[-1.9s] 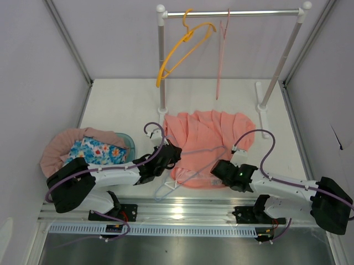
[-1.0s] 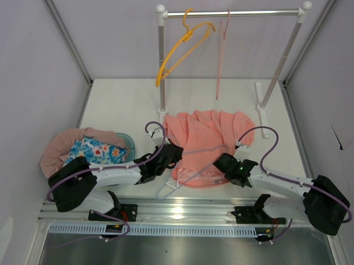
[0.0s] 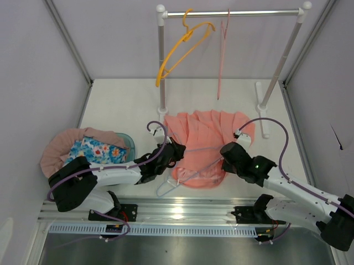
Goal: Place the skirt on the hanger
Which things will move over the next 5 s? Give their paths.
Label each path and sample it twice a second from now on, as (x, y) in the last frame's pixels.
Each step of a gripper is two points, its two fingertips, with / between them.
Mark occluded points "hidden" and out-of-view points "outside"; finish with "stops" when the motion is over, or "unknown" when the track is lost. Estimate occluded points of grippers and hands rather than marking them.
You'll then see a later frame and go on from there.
light blue wire hanger: (187, 160) (187, 160) (186, 158) (189, 167) (191, 172) (192, 172) (193, 170) (194, 167) (194, 167) (195, 164) (193, 163)
robot's left gripper: (184, 146)/(184, 146) (182, 147)/(182, 147) (177, 144)/(177, 144) (182, 156)/(182, 156) (188, 161)/(188, 161) (189, 161)/(189, 161) (188, 156)/(188, 156) (190, 155)/(190, 155) (192, 155)/(192, 155) (191, 152)/(191, 152) (188, 151)/(188, 151)
robot's right gripper: (224, 163)/(224, 163) (231, 156)/(231, 156) (233, 160)/(233, 160) (234, 158)/(234, 158) (239, 155)/(239, 155) (240, 154)/(240, 154) (239, 155)/(239, 155) (238, 158)/(238, 158) (238, 159)/(238, 159) (239, 155)/(239, 155) (239, 150)/(239, 150)

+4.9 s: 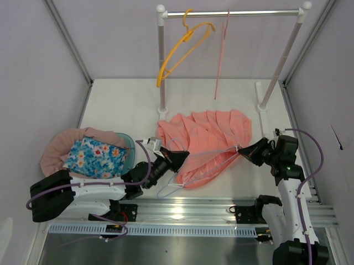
salmon pleated skirt: (205, 144) (205, 144) (205, 144) (206, 145) (207, 146) (207, 148) (209, 150) stops
light blue wire hanger: (194, 163) (192, 161) (192, 156) (198, 151) (203, 147) (206, 144) (207, 146) (209, 150) (210, 151) stops
robot's left gripper: (188, 151)/(188, 151) (187, 149)/(187, 149) (188, 144)/(188, 144) (197, 136)/(197, 136) (205, 128)/(205, 128) (209, 124)/(209, 124) (209, 127)/(209, 127) (210, 130)/(210, 130) (216, 132)/(216, 132) stops
robot's right gripper: (239, 151)/(239, 151) (240, 148)/(240, 148) (239, 147)/(239, 147) (238, 146)/(238, 146) (239, 143)/(239, 143) (239, 140)/(239, 140) (246, 141)/(247, 142) (250, 140)/(256, 144) (242, 132)/(250, 133) (209, 148)/(217, 142) (208, 149)/(217, 140)

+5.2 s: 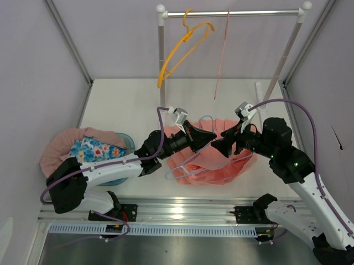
salmon pleated skirt: (210, 152) (212, 153) (212, 153) (214, 158) (217, 163) (222, 167) (235, 156) (250, 111) (249, 99) stops
light blue wire hanger: (210, 153) (212, 153) (212, 153) (214, 155) (222, 155) (239, 144) (257, 110) (275, 61) (275, 50) (277, 53) (279, 53)
robot's left gripper: (216, 134)/(216, 134) (216, 137)/(216, 137) (217, 136)/(217, 136) (218, 134)/(218, 134) (216, 123)/(222, 128) (198, 113)/(205, 118) (172, 118)/(179, 122) (163, 128)/(169, 132) (161, 132)/(168, 136) (159, 131)/(168, 135) (149, 129)/(161, 130)
robot's right gripper: (211, 143)/(220, 134) (212, 141)/(219, 132) (209, 146)/(215, 138) (211, 143)/(211, 143) (217, 141)/(217, 141) (234, 134)/(234, 134) (260, 97)/(260, 97) (284, 39)/(284, 39) (278, 35)/(278, 35) (272, 39)/(277, 41) (281, 46)/(299, 57)

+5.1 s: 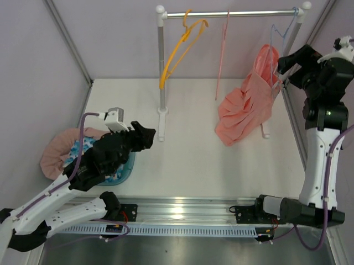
blue floral skirt: (96, 157) (96, 157) (96, 159) (103, 149) (117, 142) (169, 150) (181, 152) (181, 152) (180, 152) (182, 152) (189, 154)
robot's left gripper: (140, 131)/(154, 129) (105, 150)/(116, 139) (113, 166)/(120, 157) (114, 152)/(114, 152) (114, 117)/(114, 117) (166, 134)/(166, 134) (167, 159)/(178, 158) (155, 163)/(166, 160) (158, 169)/(168, 166) (166, 164)/(166, 164) (169, 154)/(169, 154)
robot's right gripper: (281, 59)/(299, 71) (254, 116)/(270, 124) (246, 124)/(261, 130) (244, 124)/(260, 131) (242, 122)/(258, 128) (242, 120)/(257, 126) (217, 150)/(233, 152) (199, 157)/(215, 158) (185, 175)/(198, 173) (195, 172)/(195, 172) (215, 154)/(215, 154)

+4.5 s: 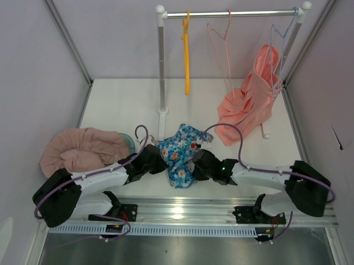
blue floral skirt: (182, 152) (188, 154) (193, 156) (194, 157) (192, 151) (190, 151) (187, 153) (187, 140) (187, 127) (187, 126) (186, 146)
robot's left gripper: (166, 165)/(166, 165) (168, 155)/(168, 155) (161, 169)/(170, 168) (173, 186)/(181, 185) (167, 172)/(167, 172) (155, 166)/(155, 166) (150, 167)/(150, 167) (151, 166)/(151, 166) (154, 98)/(154, 98) (156, 131)/(156, 131) (160, 164)/(160, 164)
robot's right gripper: (194, 174)/(194, 174) (214, 154)/(214, 154) (226, 158)/(226, 158) (224, 162)/(224, 162) (224, 163)/(224, 163) (214, 169)/(227, 169) (219, 173)/(231, 174) (219, 171)/(219, 171) (231, 88)/(231, 88) (227, 132)/(227, 132) (229, 161)/(229, 162)

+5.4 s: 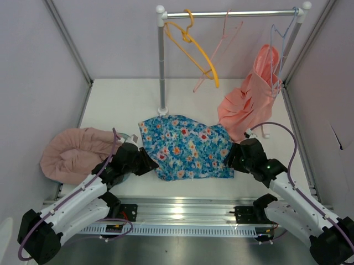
pink wire hanger: (221, 51) (219, 52) (222, 53) (224, 53) (226, 53) (226, 51) (226, 50) (226, 50) (227, 51) (228, 49) (228, 48)
robot's left gripper: (154, 167)/(158, 165) (151, 156)/(159, 153) (152, 146)/(160, 145) (152, 147)/(160, 146) (153, 149)/(162, 149) (154, 150)/(162, 150) (154, 151)/(162, 151) (153, 152)/(161, 152) stops
robot's right gripper: (224, 161)/(235, 165) (224, 149)/(236, 153) (233, 81)/(247, 86) (228, 41)/(243, 45) (232, 47)/(248, 51) (231, 36)/(248, 38) (216, 43)/(227, 43) (220, 40)/(231, 40) (224, 37)/(233, 36) (222, 37)/(230, 37) (228, 34)/(228, 34)

